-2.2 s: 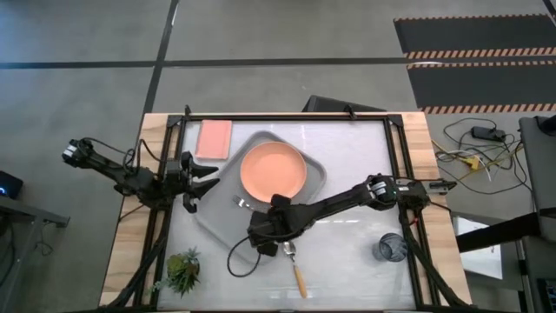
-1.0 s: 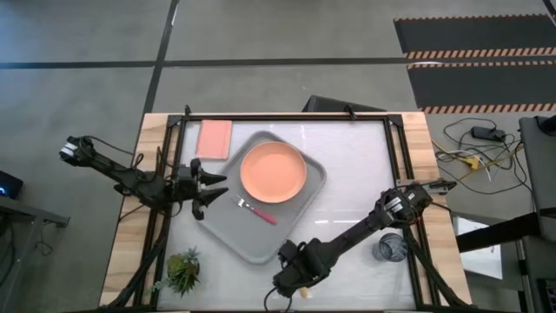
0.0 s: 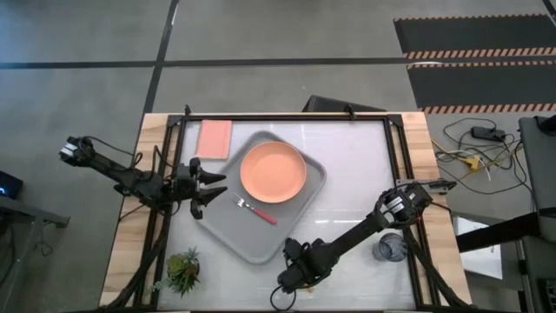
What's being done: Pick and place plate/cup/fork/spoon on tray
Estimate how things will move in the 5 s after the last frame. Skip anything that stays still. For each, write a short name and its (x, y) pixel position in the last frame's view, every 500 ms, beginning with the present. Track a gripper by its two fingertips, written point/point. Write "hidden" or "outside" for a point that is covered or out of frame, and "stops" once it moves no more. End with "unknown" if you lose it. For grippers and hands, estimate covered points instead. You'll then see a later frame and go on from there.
spoon with yellow handle: (299, 266) (303, 266) (298, 263) (280, 247) (262, 237) (249, 224) (246, 218) (247, 217) (248, 218) stops
robot's left gripper: (224, 177)/(224, 186) (224, 177)/(224, 186) (224, 177)/(224, 186) (224, 177)/(224, 186) (223, 176)/(224, 185) (223, 176)/(223, 185) (223, 176)/(223, 185) (223, 176)/(223, 185) (223, 176)/(223, 185) (223, 176)/(224, 185) (237, 189)/(237, 196)
robot's right gripper: (297, 268)/(300, 265) (302, 268)/(303, 267) (298, 263)/(298, 262) (279, 247)/(280, 247) (260, 239)/(260, 238) (244, 223)/(245, 222) (245, 219)/(245, 218) (246, 217)/(246, 216) (245, 220)/(247, 215) (257, 225)/(259, 219) (287, 234)/(287, 234)

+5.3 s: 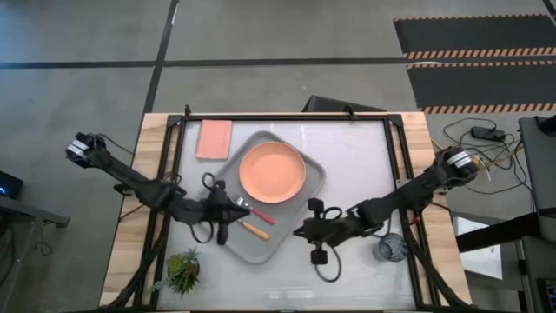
robot's left gripper: (249, 211)/(249, 211) (239, 233)/(239, 233) (238, 229)/(238, 229) (235, 225)/(235, 225) (234, 222)/(234, 222) (243, 223)/(243, 223) (269, 218)/(269, 218) stops
robot's right gripper: (292, 234)/(292, 234) (306, 225)/(306, 225) (306, 225)/(306, 225) (306, 225)/(306, 225) (306, 225)/(306, 225) (310, 229)/(310, 229) (330, 257)/(330, 257) (386, 260)/(386, 260) (383, 258)/(387, 254) (381, 255)/(388, 248) (382, 257)/(382, 256)

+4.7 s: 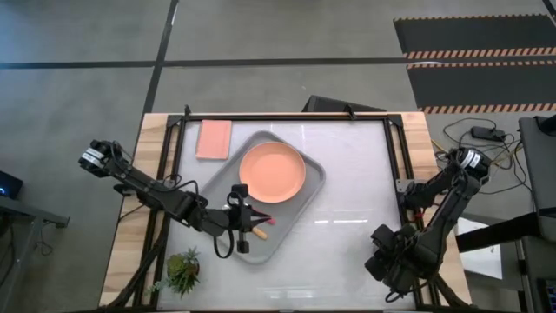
translucent blue-gray cup: hidden (378, 245) (350, 226) (312, 203) (273, 180) (246, 173) (233, 177) (230, 181) (227, 185) (224, 188) (223, 187)
robot's left gripper: (270, 217)/(270, 217) (268, 208)/(268, 208) (248, 189)/(248, 189) (231, 180)/(231, 180) (219, 172)/(219, 172) (218, 171)/(218, 171) (214, 169)/(214, 169) stops
robot's right gripper: (380, 256)/(385, 251) (379, 256)/(379, 256) (350, 236)/(350, 236) (309, 200)/(309, 200) (276, 185)/(276, 185) (246, 180)/(246, 180) (235, 185)/(235, 185) (225, 193)/(225, 193) (227, 197)/(227, 197) stops

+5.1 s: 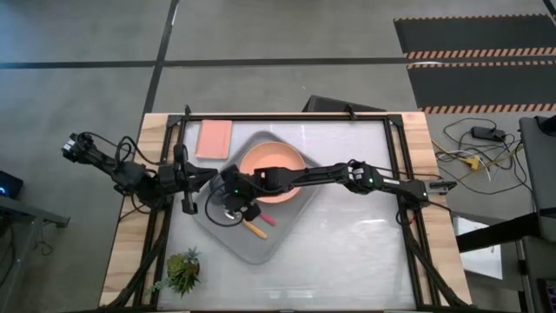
translucent blue-gray cup: (222, 187) (220, 188) (217, 189) (216, 189) (215, 190) (215, 190) (215, 190) stops
robot's left gripper: (213, 169)/(213, 169) (213, 169)/(213, 169) (213, 169)/(213, 169) (213, 169)/(213, 169) (214, 169)/(214, 169) (213, 169)/(213, 169) (213, 169)/(213, 169) (213, 169)/(213, 169) (213, 169)/(213, 169) (216, 173)/(216, 173) (222, 198)/(222, 198)
robot's right gripper: (229, 197)/(227, 193) (228, 198)/(225, 192) (225, 198)/(222, 191) (222, 197)/(219, 190) (222, 200)/(219, 191) (232, 179)/(232, 176) (224, 175)/(224, 175) (221, 180)/(221, 180) (232, 187)/(232, 187) (271, 194)/(271, 194) (320, 192)/(320, 192)

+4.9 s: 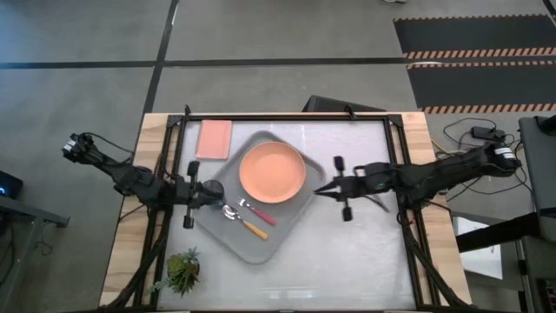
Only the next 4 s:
robot's right gripper: (312, 192)/(312, 192) (344, 188)/(344, 188) (354, 183)/(354, 183) (352, 187)/(352, 187) stops

